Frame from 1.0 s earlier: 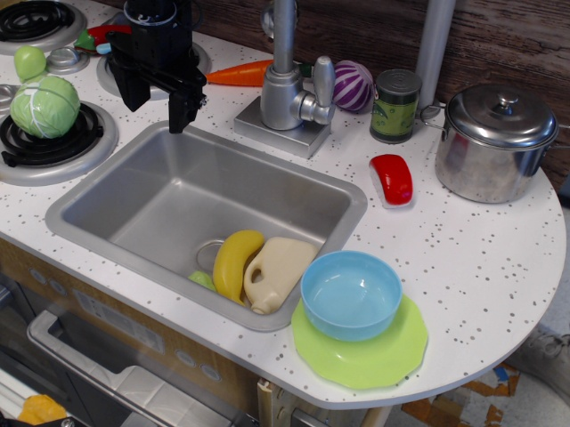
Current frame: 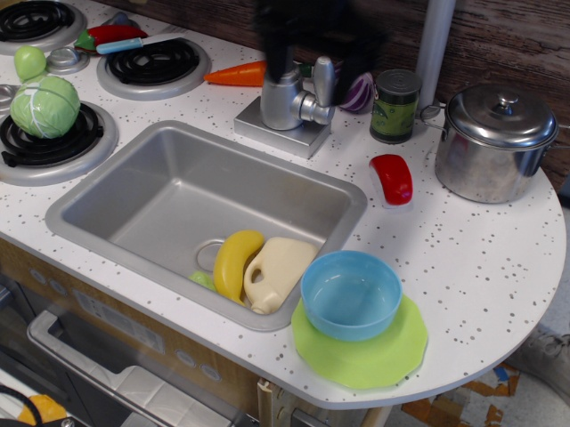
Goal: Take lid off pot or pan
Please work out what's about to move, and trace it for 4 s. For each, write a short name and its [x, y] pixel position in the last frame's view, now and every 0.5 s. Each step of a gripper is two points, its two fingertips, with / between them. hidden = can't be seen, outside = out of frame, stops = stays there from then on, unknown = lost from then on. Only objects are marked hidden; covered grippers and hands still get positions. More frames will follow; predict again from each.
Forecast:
steel pot lid: [501, 115] [501, 115] [501, 115] [501, 115] [496, 109] [493, 117] [491, 124] [468, 194] [451, 246]
black robot gripper: [275, 80]/[338, 103] [403, 65]/[469, 87] [461, 77]/[522, 97] [468, 90]/[527, 106] [485, 101]/[511, 108] [484, 109]/[509, 115] [482, 116]/[506, 123] [458, 188]/[483, 195] [440, 243]/[464, 249]

